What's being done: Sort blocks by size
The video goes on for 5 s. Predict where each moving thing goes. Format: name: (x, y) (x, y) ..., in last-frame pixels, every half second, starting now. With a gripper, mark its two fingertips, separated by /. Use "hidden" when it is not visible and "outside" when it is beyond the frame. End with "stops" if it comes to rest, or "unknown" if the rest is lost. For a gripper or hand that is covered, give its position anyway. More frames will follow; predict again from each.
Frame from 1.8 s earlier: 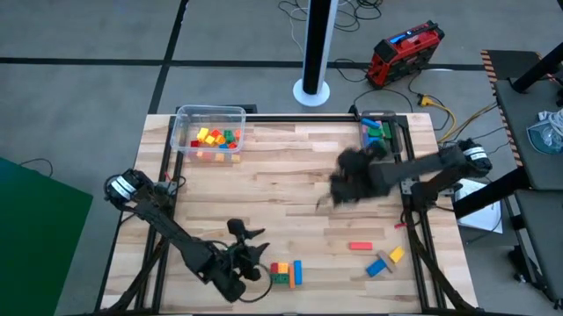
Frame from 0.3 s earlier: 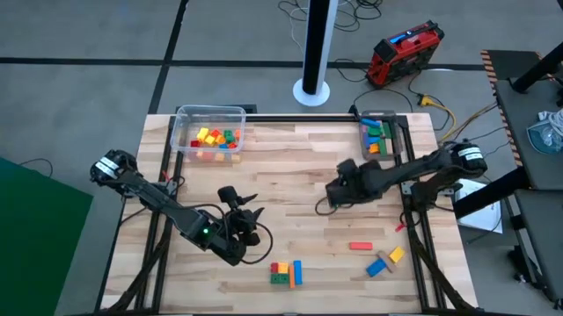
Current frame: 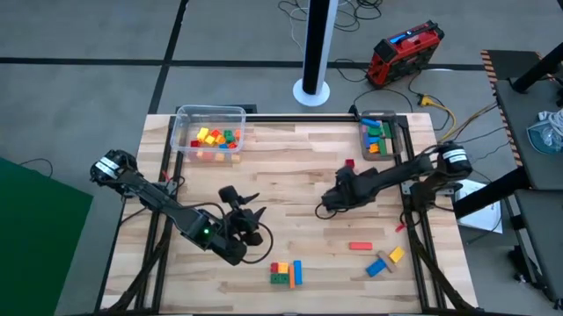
left gripper: (259, 193)/(267, 207) (264, 201)/(270, 214) (264, 201)/(270, 214) (264, 201)/(270, 214) (263, 201)/(269, 214) (263, 200)/(269, 214) (266, 220)/(268, 234) (272, 245)/(272, 261) (276, 252)/(274, 268) (278, 255)/(275, 272) (277, 255)/(274, 274)
right gripper: (338, 182)/(336, 197) (345, 177)/(343, 192) (348, 178)/(347, 189) (355, 169)/(357, 176) (369, 141)/(377, 143) (366, 141)/(379, 144) (341, 172)/(336, 188) (328, 195)/(326, 213) (326, 197)/(324, 216) stops

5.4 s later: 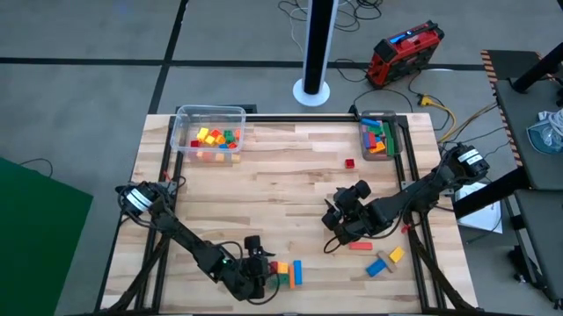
red cube: (274, 267) (274, 266) (273, 265) (273, 263) (264, 225) (230, 147) hidden (206, 145) stops
left gripper: (276, 255)/(273, 275) (276, 255)/(273, 273) (276, 256)/(273, 272) (275, 257)/(272, 269) (265, 219)/(264, 232) (228, 142)/(231, 154) (220, 137)/(226, 150) (230, 166)/(239, 180) (243, 191)/(254, 206) stops
right gripper: (325, 199)/(323, 218) (325, 199)/(323, 218) (325, 199)/(323, 218) (325, 199)/(323, 218) (324, 199)/(323, 218) (324, 199)/(323, 218) (324, 202)/(323, 220) (331, 214)/(329, 231) (352, 232)/(350, 249) (362, 238)/(361, 255) (357, 240)/(357, 250)

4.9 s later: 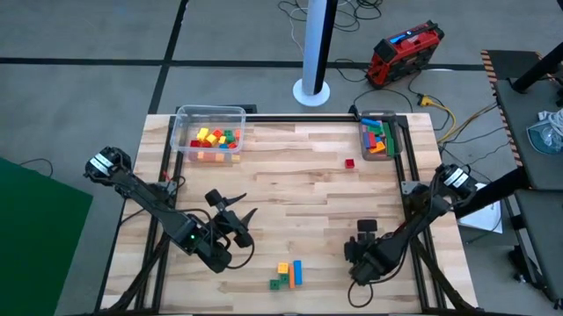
long red block: hidden hidden hidden (314, 220) (315, 220) hidden hidden hidden hidden (384, 140) (384, 140)
right gripper: (361, 241)/(361, 251) (345, 236)/(344, 246) (329, 224)/(326, 234) (316, 215)/(312, 224) (316, 216)/(313, 225) (315, 216)/(311, 226) (326, 188)/(321, 197) (360, 155)/(363, 156) (365, 140)/(373, 146) (350, 149)/(351, 164) (348, 155)/(345, 172)

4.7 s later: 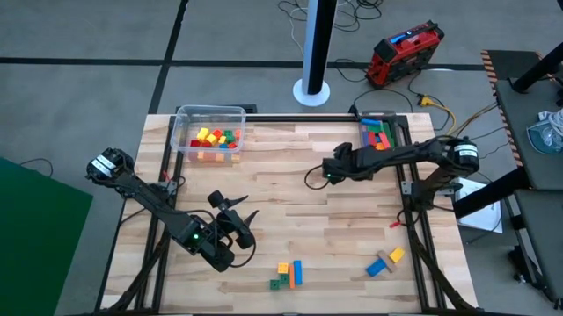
red cube: hidden hidden hidden hidden (315, 182) (294, 197) (281, 206) (278, 208) (279, 209) (274, 204) hidden
left gripper: (248, 196)/(259, 210) (248, 196)/(259, 210) (248, 195)/(259, 210) (249, 195)/(259, 210) (254, 196)/(264, 210) (266, 198)/(276, 211) (274, 200)/(283, 213) (279, 199)/(284, 214) (280, 201)/(283, 213) (274, 195)/(278, 208) (236, 157)/(241, 168)
right gripper: (346, 155)/(342, 172) (350, 155)/(347, 171) (350, 158)/(348, 169) (334, 166)/(331, 176) (315, 177)/(312, 187) (294, 193)/(292, 203) (282, 202)/(280, 212) (279, 204)/(278, 213) (279, 203)/(278, 215) (280, 190)/(282, 202) (282, 191)/(283, 203)

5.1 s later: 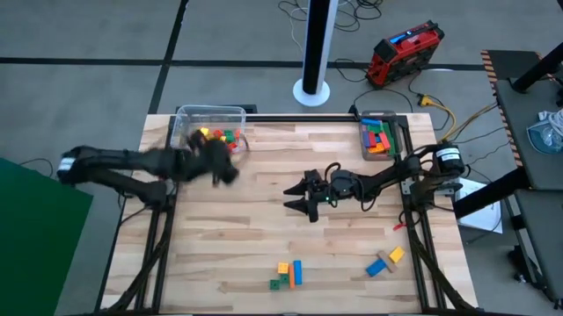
left gripper: (227, 147)/(232, 158) (227, 147)/(235, 158) (228, 146)/(239, 159) (241, 183)/(249, 198) (250, 201)/(255, 216) (255, 211)/(258, 226) (258, 221)/(258, 237) (258, 226)/(257, 242) stops
right gripper: (282, 192)/(283, 205) (284, 201)/(284, 213) (286, 210)/(286, 221) (294, 216)/(291, 227) (302, 224)/(299, 232) (316, 236)/(312, 249) (350, 255)/(352, 270) (368, 262)/(375, 276) (370, 262)/(377, 274) (366, 261)/(373, 271) (336, 251)/(342, 261)

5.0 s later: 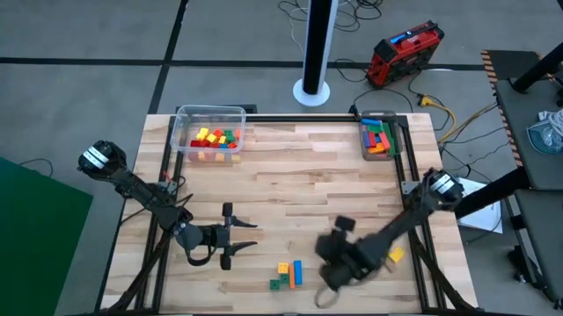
right gripper: (336, 251)/(342, 261) (333, 152)/(340, 159) (374, 126)/(385, 123) (350, 132)/(362, 136) (345, 181)/(347, 193) (366, 246)/(356, 259) (389, 254)/(378, 266) (388, 255)/(378, 264) (374, 249)/(366, 256) (361, 242)/(353, 249) (344, 234)/(336, 241)

